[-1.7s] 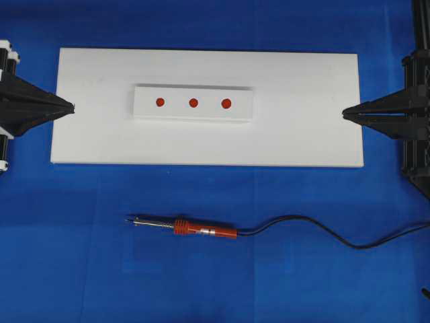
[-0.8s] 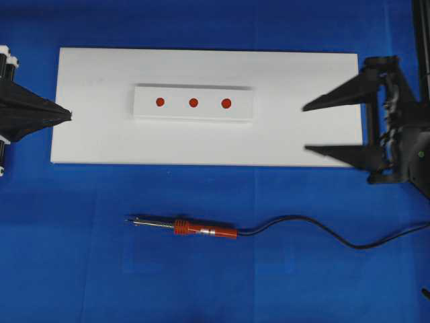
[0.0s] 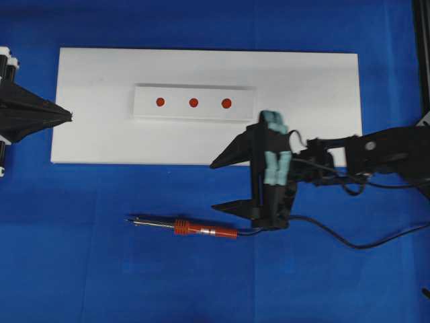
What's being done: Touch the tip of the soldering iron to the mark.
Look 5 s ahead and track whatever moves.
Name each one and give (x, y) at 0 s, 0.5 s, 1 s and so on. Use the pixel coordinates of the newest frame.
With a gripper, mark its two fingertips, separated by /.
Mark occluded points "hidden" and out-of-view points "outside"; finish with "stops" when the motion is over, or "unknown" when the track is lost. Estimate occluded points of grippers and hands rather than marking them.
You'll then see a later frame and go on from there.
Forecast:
red-handled soldering iron: (183, 227) (183, 227) (183, 226) (185, 225) (190, 224) (197, 216) (202, 199) (206, 129) (207, 79) (210, 80) (215, 84)
robot's right gripper: (214, 212)/(215, 167) (198, 234)/(205, 195) (190, 246)/(197, 209) (195, 234)/(196, 229) (200, 233)/(201, 228) (214, 223)/(214, 216) (216, 212)/(215, 206) (219, 127)/(220, 121) (220, 83)/(221, 77) (229, 90)/(229, 84) (232, 93)/(233, 87)

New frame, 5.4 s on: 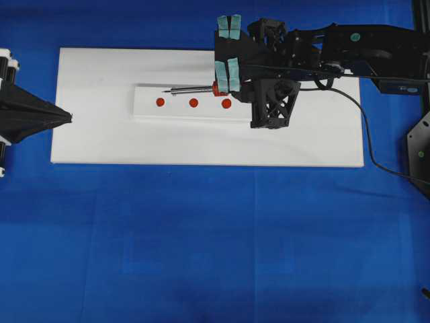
red-handled soldering iron: (219, 88) (217, 92) (213, 97) (212, 98) (212, 98) (212, 98) (212, 95) (213, 82) (224, 74) (242, 75) (255, 77)
robot's right gripper: (232, 93)/(233, 87) (231, 95)/(232, 89) (225, 101)/(225, 95) (224, 101)/(225, 96) (224, 101)/(225, 96) (224, 101)/(225, 96) (223, 101)/(224, 95) (226, 84)/(227, 77) (229, 77)/(230, 70) (255, 79)/(255, 73) (268, 82)/(269, 76)

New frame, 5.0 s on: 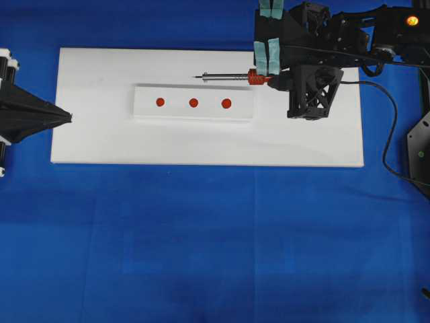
red-handled soldering iron: (255, 77) (255, 77) (252, 85) (249, 93) (246, 99) (246, 99) (246, 99) (246, 99) (249, 88) (252, 77) (268, 80)
robot's right gripper: (268, 82)/(269, 76) (268, 82)/(269, 76) (265, 87)/(266, 81) (259, 100)/(260, 94) (257, 103)/(257, 97) (257, 103)/(257, 98) (257, 103)/(257, 98) (257, 103)/(257, 98) (258, 86)/(259, 80) (264, 80)/(265, 74) (300, 89)/(301, 83)

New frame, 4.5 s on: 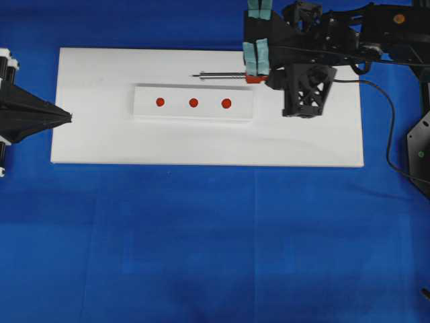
red-handled soldering iron: (253, 76) (268, 81) (284, 85) (292, 90) (287, 96) (282, 101) (282, 102) (282, 102) (283, 100) (285, 96) (287, 87)
robot's right gripper: (265, 81)/(266, 74) (302, 90)/(302, 83) (308, 91)/(309, 85) (300, 97)/(301, 91) (292, 101)/(293, 96) (292, 106)/(293, 101) (292, 107)/(293, 102) (292, 107)/(293, 102) (295, 107)/(295, 102) (295, 104)/(295, 99) (299, 88)/(300, 82)

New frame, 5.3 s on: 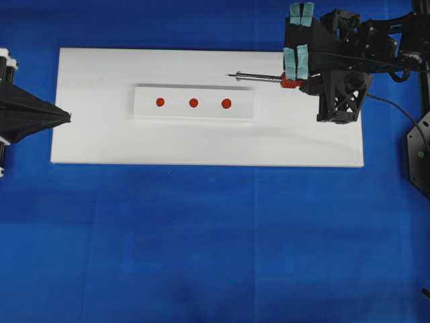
red-handled soldering iron: (289, 81) (289, 141) (288, 188) (269, 205) (221, 210) (187, 218) (183, 227) (181, 234) stops
robot's right gripper: (300, 87)/(301, 81) (302, 143)/(303, 137) (302, 204)/(303, 197) (295, 212)/(296, 206) (236, 211)/(237, 205) (205, 220)/(206, 214) (195, 230)/(196, 224) (192, 240)/(193, 234) (192, 240)/(193, 234) (190, 256)/(194, 211) (190, 253)/(195, 207)

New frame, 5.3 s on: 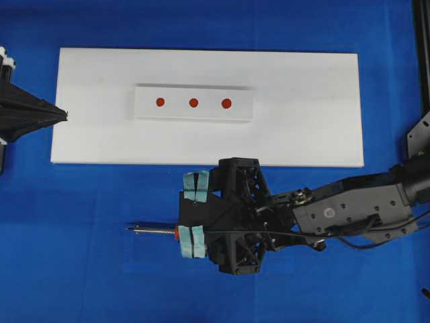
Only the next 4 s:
robot's right gripper: (200, 243)/(206, 193) (190, 167)/(201, 121) (212, 127)/(226, 81) (307, 116)/(318, 69) (358, 123)/(366, 79) (357, 129)/(364, 87) stops

